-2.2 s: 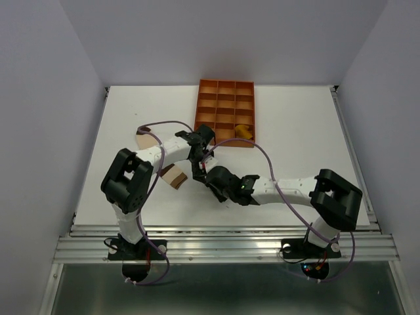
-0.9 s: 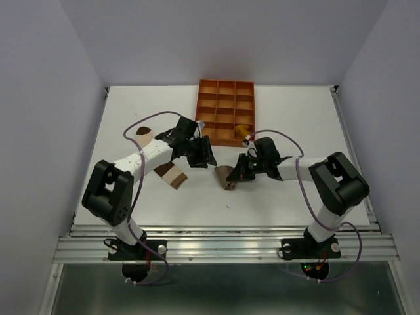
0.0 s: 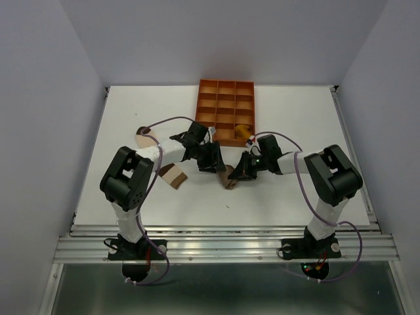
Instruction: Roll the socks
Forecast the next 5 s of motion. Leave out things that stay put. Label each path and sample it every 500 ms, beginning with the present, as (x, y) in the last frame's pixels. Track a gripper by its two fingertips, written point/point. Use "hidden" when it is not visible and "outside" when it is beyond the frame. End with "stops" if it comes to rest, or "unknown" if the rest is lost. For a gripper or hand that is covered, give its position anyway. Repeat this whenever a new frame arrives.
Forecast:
robot's left gripper: (217, 172)/(226, 169) (221, 170)/(225, 169) (222, 169)/(225, 169) (220, 171)/(224, 171) (221, 173)/(224, 173) (221, 174)/(224, 173) (221, 174)/(224, 173) (222, 173)/(225, 172) (219, 172)/(225, 171) (219, 162)/(225, 161) (210, 160)/(217, 159)
robot's right gripper: (230, 178)/(230, 178) (229, 177)/(232, 178) (230, 172)/(240, 172) (221, 179)/(231, 173) (217, 186)/(228, 178) (217, 183)/(227, 175) (222, 182)/(231, 176) (224, 180)/(228, 178) (223, 184)/(227, 181) (224, 183)/(228, 181) (227, 179)/(231, 179)

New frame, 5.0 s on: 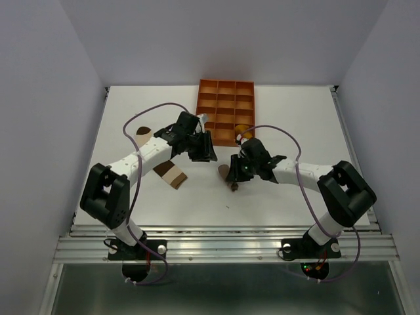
robot's left gripper: (210, 160)/(217, 159) (213, 165)/(220, 164) (218, 172)/(226, 170) (220, 171)/(229, 170) (228, 170)/(232, 169) stops
robot's right gripper: (227, 179)/(231, 179) (230, 178)/(234, 179) (231, 178)/(234, 179) (231, 178)/(234, 179) (231, 176)/(240, 177) (228, 179)/(239, 174) (230, 173)/(242, 168) (226, 172)/(237, 166) (224, 174)/(235, 170) stops

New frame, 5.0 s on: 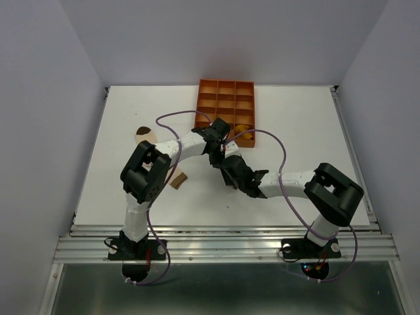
taupe sock: (233, 177) (233, 178) (234, 180) (235, 180) (238, 162) (240, 129) hidden hidden hidden hidden (223, 126)
robot's left gripper: (227, 169)/(230, 169) (224, 169)/(230, 168) (220, 165)/(228, 163) (212, 154)/(219, 151) (202, 144)/(209, 141) (190, 120)/(197, 118) (190, 112)/(196, 111) (193, 112)/(199, 112) (197, 117)/(199, 117) stops
robot's right gripper: (224, 175)/(233, 171) (225, 176)/(233, 173) (230, 178)/(236, 176) (233, 179)/(239, 178) (238, 156)/(244, 155) (239, 117)/(245, 115) (234, 114)/(239, 112) (231, 115)/(236, 113) (228, 115)/(233, 112) (224, 120)/(228, 117) (221, 125)/(225, 122)

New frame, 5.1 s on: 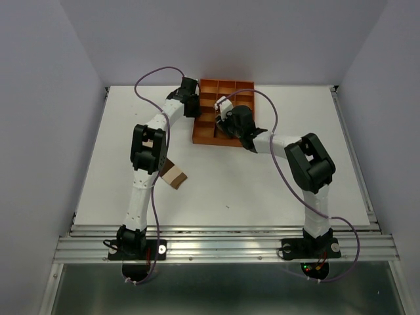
robot's right gripper: (221, 125)/(225, 122) (220, 128)/(224, 125) (222, 135)/(225, 132) (220, 135)/(224, 133) (219, 135)/(226, 131) (220, 136)/(230, 130) (223, 129)/(228, 126) (225, 115)/(225, 115) (225, 120)/(225, 120) (220, 126)/(220, 126) (224, 122)/(226, 122)

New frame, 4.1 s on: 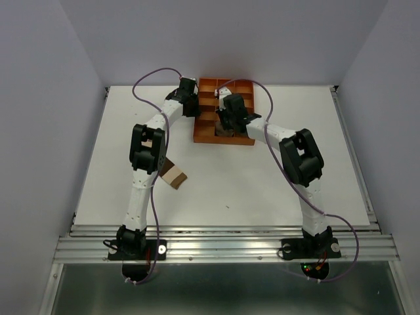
cream and brown striped sock: (159, 159) (159, 159) (159, 159) (159, 159) (159, 159) (159, 159) (175, 161) (192, 163) (195, 167) (197, 171) (198, 175)
robot's left gripper: (197, 115)/(198, 115) (197, 116)/(198, 115) (196, 115)/(198, 115) (195, 116)/(199, 115) (186, 102)/(203, 98) (163, 140)/(182, 132) (169, 173)/(186, 165) (208, 176)/(226, 177) (212, 192)/(230, 197) (193, 178)/(213, 176) (185, 164)/(204, 159)
robot's right gripper: (222, 122)/(222, 122) (221, 125)/(221, 124) (225, 119)/(227, 118) (224, 100)/(236, 97) (238, 93)/(260, 94) (254, 118)/(274, 121) (240, 144)/(258, 144) (242, 148)/(260, 147) (244, 148)/(262, 147) (237, 155)/(254, 148) (216, 195)/(224, 175)

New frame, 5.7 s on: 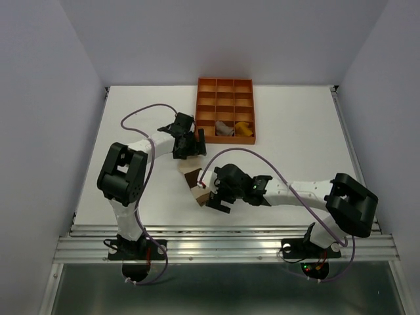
cream and brown striped sock: (193, 169) (182, 161) (182, 160) (181, 160) (182, 159) (184, 160) (188, 165) (190, 167) stops
robot's left gripper: (186, 157)/(204, 154) (176, 149)/(194, 148) (167, 140)/(187, 135) (158, 160)/(176, 151) (159, 162)/(177, 153) (161, 170)/(179, 160) (167, 178)/(185, 169) (169, 185)/(186, 176) (180, 193)/(195, 186) (187, 198)/(197, 195) (193, 200)/(200, 197)
robot's right gripper: (215, 204)/(221, 183) (206, 200)/(209, 179) (199, 198)/(198, 178) (194, 196)/(193, 182) (194, 191)/(194, 184) (194, 188)/(194, 188) (203, 200)/(203, 200) (202, 193)/(202, 193) (199, 197)/(199, 197) stops

